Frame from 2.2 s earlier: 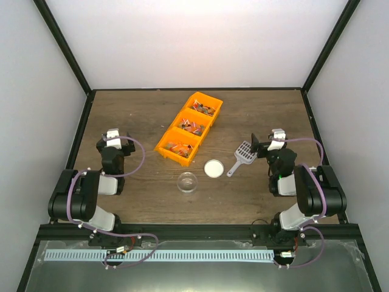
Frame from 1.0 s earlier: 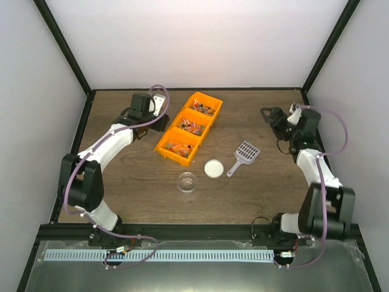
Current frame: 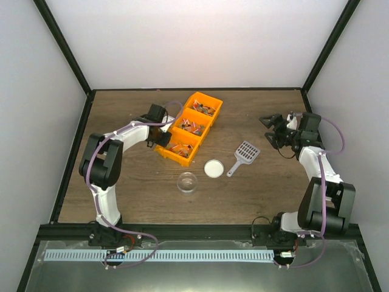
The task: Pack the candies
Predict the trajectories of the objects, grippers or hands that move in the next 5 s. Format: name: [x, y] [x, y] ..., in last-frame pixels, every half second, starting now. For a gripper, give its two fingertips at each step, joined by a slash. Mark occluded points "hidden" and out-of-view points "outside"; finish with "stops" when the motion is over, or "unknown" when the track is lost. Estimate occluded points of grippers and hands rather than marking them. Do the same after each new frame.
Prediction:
orange three-compartment candy bin: [189, 128] [188, 127] [187, 125] [190, 127] [190, 127] [190, 127] [187, 124] [186, 121] [187, 123] [188, 128] [190, 130]
robot's left gripper: [163, 139]/[169, 141] [164, 143]/[168, 144] [168, 147]/[174, 147] [161, 137]/[181, 143] [179, 131]/[189, 140] [186, 130]/[193, 139] [188, 129]/[192, 132] [196, 125]/[201, 126] [194, 125]/[199, 124] [198, 135]/[209, 133] [181, 125]/[203, 122]
robot's right gripper: [260, 118]/[266, 134] [261, 123]/[268, 137] [236, 120]/[246, 131] [235, 119]/[246, 130] [231, 123]/[243, 133] [231, 122]/[243, 132] [231, 121]/[243, 131] [234, 120]/[247, 129] [244, 125]/[259, 133] [254, 136]/[264, 144] [241, 136]/[258, 146]

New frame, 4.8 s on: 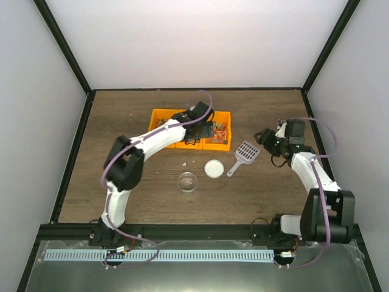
grey slotted scoop: [244, 157] [244, 157] [243, 157] [243, 158] [232, 149] [219, 137] [215, 135] [213, 137] [214, 141] [214, 139] [216, 130]
robot's left gripper: [188, 133]/[209, 131] [175, 128]/[197, 126] [170, 132]/[193, 130] [169, 132]/[191, 130] [175, 127]/[196, 126] [181, 121]/[195, 117] [195, 115]/[201, 116] [201, 118]/[204, 128] [207, 113]/[205, 128] [210, 126]/[209, 129] [209, 126]/[209, 126]
robot's right gripper: [254, 135]/[263, 142] [236, 147]/[256, 157] [236, 147]/[255, 158] [238, 148]/[254, 157] [231, 136]/[248, 144] [219, 127]/[221, 134] [218, 125]/[214, 135] [216, 128]/[212, 139] [216, 132]/[213, 143] [215, 131]/[212, 142] [220, 123]/[214, 136]

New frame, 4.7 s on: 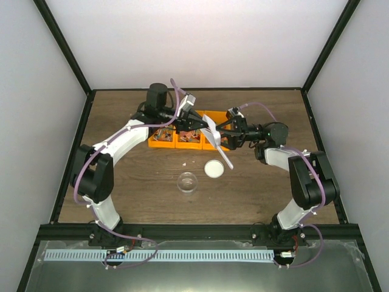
grey slotted scoop: [215, 137] [216, 125] [217, 120] [217, 123] [216, 127] [216, 129] [216, 130] [216, 130] [216, 130] [224, 126] [234, 121]
robot's left gripper: [209, 125]/[209, 126] [205, 121]/[205, 121] [204, 117]/[204, 117] [202, 123]/[203, 123] [202, 126]/[202, 126] [201, 129]/[201, 129] [201, 130]/[202, 130] [202, 129]/[202, 129] [202, 128]/[202, 128] [195, 125]/[202, 124] [153, 115]/[172, 112]
robot's right gripper: [216, 129]/[212, 140] [230, 121]/[225, 129] [232, 120]/[238, 123] [248, 115]/[256, 121] [242, 125]/[246, 130] [236, 132]/[239, 135] [233, 134]/[236, 137] [233, 136]/[234, 137] [233, 136]/[234, 137] [237, 133]/[237, 133] [246, 127]/[247, 129]

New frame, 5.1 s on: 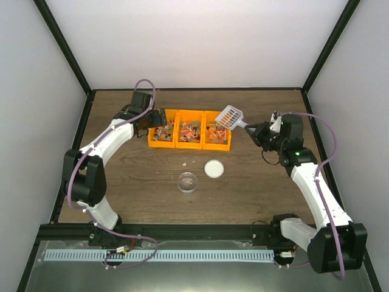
orange three-compartment candy bin: [190, 130] [191, 129] [194, 126] [199, 124] [202, 126] [202, 127] [203, 127] [203, 126] stops
grey slotted scoop: [235, 120] [235, 122] [233, 130] [234, 134] [234, 129] [232, 128] [229, 126] [229, 124] [229, 123] [229, 123] [232, 125]
robot's left gripper: [147, 121]/[166, 117] [147, 135]/[157, 134] [156, 138]/[159, 138] [165, 142]/[167, 142] [166, 144]/[168, 143] [166, 144]/[168, 144] [166, 144]/[168, 143] [167, 142]/[169, 142] stops
robot's right gripper: [246, 127]/[247, 128] [247, 126]/[248, 128] [241, 137]/[242, 138] [238, 135]/[238, 137] [241, 133]/[242, 135] [235, 126]/[236, 128] [231, 124]/[232, 125] [231, 122]/[232, 123] [234, 129]/[235, 131] [231, 123]/[232, 125] [234, 131]/[235, 132]

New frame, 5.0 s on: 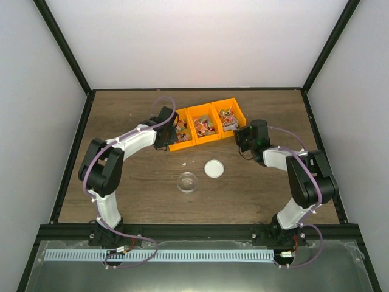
robot's right gripper: [234, 131]/[235, 132] [237, 133]/[237, 135] [236, 132]/[237, 133] [231, 122]/[232, 124] [235, 126]/[235, 128] [235, 128]/[236, 130] [232, 121]/[232, 123] [236, 124]/[236, 126] [232, 122]/[233, 124] [235, 130]/[236, 131] [238, 130]/[239, 132]

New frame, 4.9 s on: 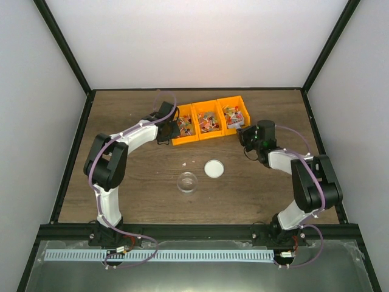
grey slotted scoop: [237, 124] [237, 127] [238, 129] [227, 137] [216, 157] [215, 168] [213, 174] [208, 177] stops
orange lollipop: hidden hidden [228, 123] [215, 132] [203, 153] [201, 166] [195, 178] [181, 191] [172, 199] [169, 201] [171, 202]
robot's left gripper: [173, 135]/[174, 134] [173, 141]/[180, 138] [171, 134]/[180, 131] [155, 126]/[164, 121] [150, 130]/[159, 125] [150, 133]/[159, 128] [150, 133]/[159, 129] [148, 135]/[156, 130] stops
robot's right gripper: [237, 130]/[237, 132] [241, 136]/[242, 138] [244, 139]/[244, 141] [238, 151]/[238, 152] [229, 173]/[230, 173] [230, 180]/[231, 181] [229, 185]/[229, 185] [218, 190]/[219, 190] [219, 184]/[220, 184] [220, 183]/[221, 183] [220, 180]/[222, 180]

